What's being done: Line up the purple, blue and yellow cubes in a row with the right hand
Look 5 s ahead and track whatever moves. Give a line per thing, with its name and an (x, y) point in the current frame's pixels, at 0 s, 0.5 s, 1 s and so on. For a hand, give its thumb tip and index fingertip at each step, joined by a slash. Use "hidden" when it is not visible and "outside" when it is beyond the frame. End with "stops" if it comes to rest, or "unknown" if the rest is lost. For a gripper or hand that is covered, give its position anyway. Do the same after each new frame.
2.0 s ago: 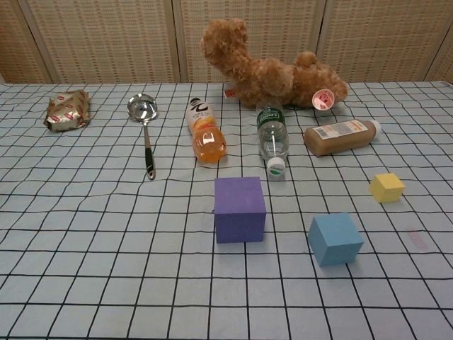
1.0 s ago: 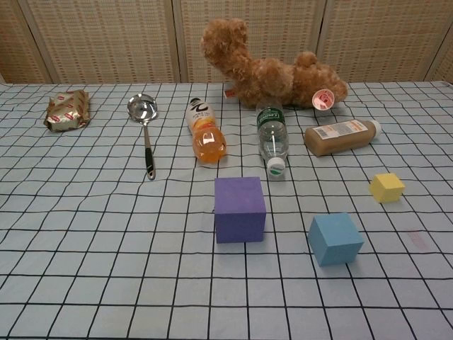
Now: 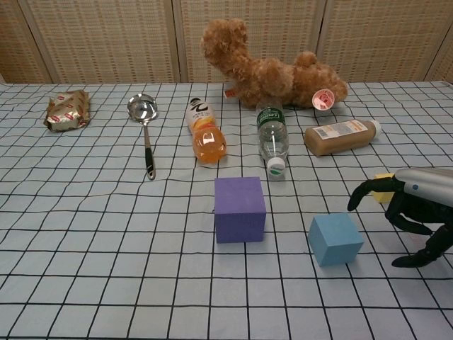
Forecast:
blue cube: (335, 239) (333, 245) (331, 251) (328, 254) (326, 251) (328, 239) (307, 220) (298, 209) (292, 210) (290, 212) (288, 213)
black and silver robot hand: (393, 263)/(350, 209) (365, 263)/(339, 221) (353, 264)/(331, 222) (347, 272)/(313, 215) (342, 273)/(309, 213) (345, 257)/(325, 211) (317, 238)/(308, 195) (306, 228)/(302, 186) (298, 228)/(296, 187) (294, 230)/(295, 189) (296, 231)/(290, 180)

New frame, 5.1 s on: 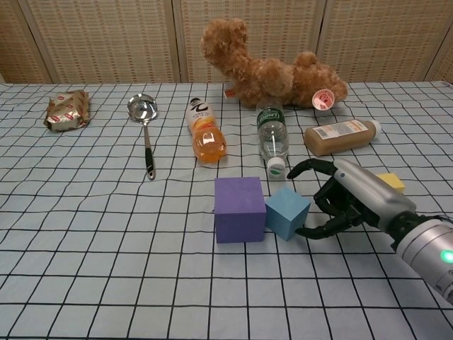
blue cube: (287, 213) (287, 213) (287, 213) (287, 213) (287, 213) (287, 213) (286, 213) (283, 211) (280, 210) stops
black and silver robot hand: (297, 231)/(289, 177) (319, 220)/(300, 174) (349, 204)/(337, 203) (346, 212)/(336, 223) (337, 236)/(324, 245) (330, 245)/(306, 245) (323, 247)/(292, 237) (312, 250)/(279, 235) (302, 249)/(268, 234) (299, 255)/(263, 239) (321, 233)/(297, 236)

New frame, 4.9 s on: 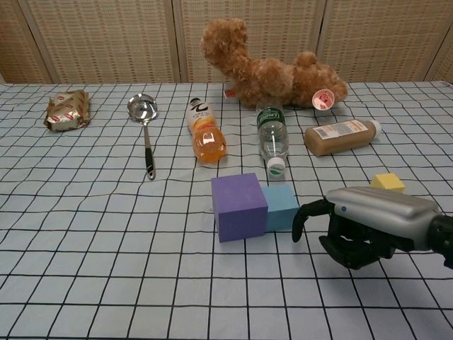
blue cube: (279, 209) (279, 209) (270, 205) stops
yellow cube: (386, 188) hidden (386, 188) hidden (386, 188) (386, 188) (387, 188) (387, 192) (363, 199) (328, 204) (308, 204)
black and silver robot hand: (321, 238)/(295, 241) (321, 212)/(304, 219) (314, 215)/(291, 212) (326, 203)/(309, 195) (367, 185)/(347, 146) (389, 190)/(372, 158) (400, 197)/(384, 168) (394, 202)/(385, 178) (369, 208)/(362, 184) (334, 212)/(327, 189) (313, 212)/(306, 189)

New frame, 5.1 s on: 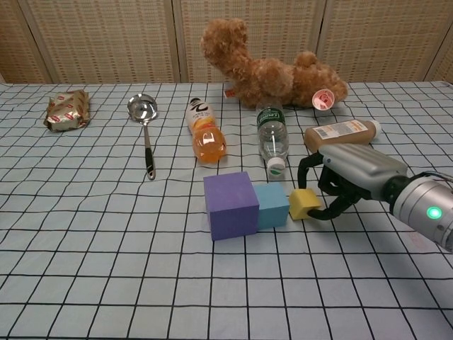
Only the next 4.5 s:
yellow cube: (304, 204) (298, 204) (295, 203) (295, 203) (294, 203) (294, 203) (293, 203) (289, 203) stops
black and silver robot hand: (309, 212)/(302, 189) (301, 212)/(295, 189) (298, 212)/(292, 188) (307, 208)/(290, 170) (319, 204)/(308, 183) (317, 202)/(312, 195) (312, 204)/(307, 197) (308, 206)/(302, 198) (335, 196)/(328, 183) (381, 178)/(372, 158)

